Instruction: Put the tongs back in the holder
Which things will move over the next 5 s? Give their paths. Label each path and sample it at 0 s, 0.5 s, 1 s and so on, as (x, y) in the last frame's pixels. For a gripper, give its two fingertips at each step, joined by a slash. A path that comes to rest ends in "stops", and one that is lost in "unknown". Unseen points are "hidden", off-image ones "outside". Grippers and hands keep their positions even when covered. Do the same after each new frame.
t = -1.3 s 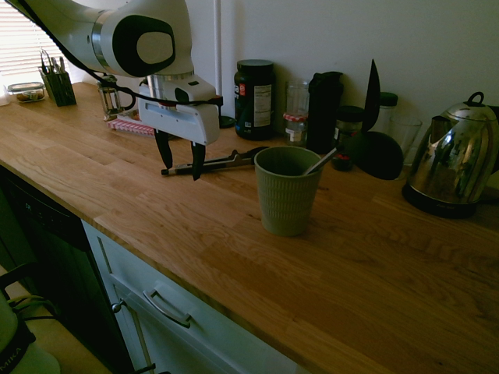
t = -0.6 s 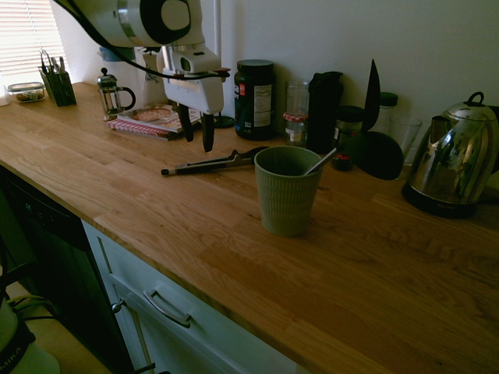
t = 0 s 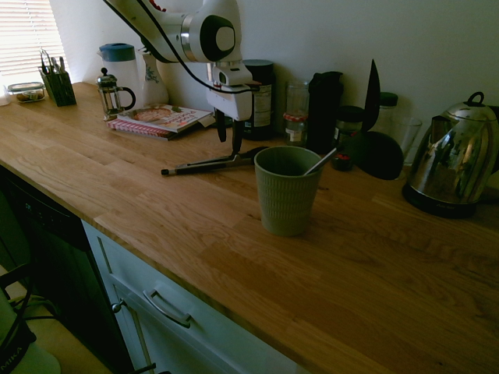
black and steel tongs: (219, 162) (219, 161) (219, 161) (220, 159) (223, 138) (226, 86) (254, 51) (281, 32) (298, 89) (293, 130) (304, 135)
robot gripper: (223, 143)/(235, 155) (225, 148)/(235, 159) (227, 153)/(235, 162) (230, 155)/(235, 162) (227, 130)/(233, 137) (218, 75)/(224, 81) outside outside (292, 74)/(298, 76) (282, 112)/(292, 116) (276, 108)/(289, 112)

